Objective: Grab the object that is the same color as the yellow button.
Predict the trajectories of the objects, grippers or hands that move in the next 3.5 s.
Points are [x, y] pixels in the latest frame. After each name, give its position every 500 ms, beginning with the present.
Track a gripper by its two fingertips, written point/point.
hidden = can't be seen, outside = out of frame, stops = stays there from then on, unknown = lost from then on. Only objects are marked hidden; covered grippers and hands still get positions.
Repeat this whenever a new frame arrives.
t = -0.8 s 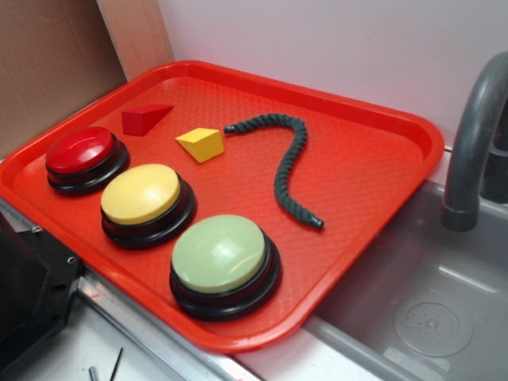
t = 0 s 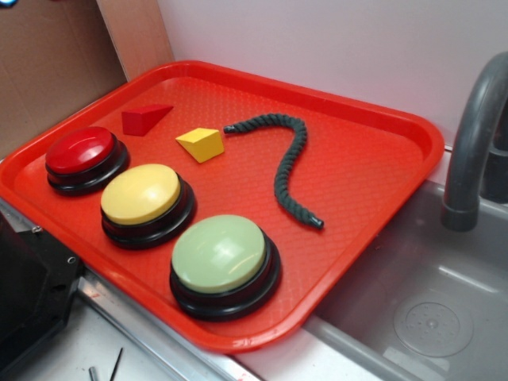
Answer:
yellow wedge block: [202, 144] [202, 144] [202, 144] [202, 144] [204, 143] [206, 139] [188, 71] hidden
robot's right gripper: [7, 7]/outside [74, 53]/[145, 25] [137, 97]/[194, 70] [171, 140]/[224, 116] [191, 159]/[234, 140] [189, 158]/[229, 142] [172, 90]/[221, 87] [147, 6]/[194, 3]

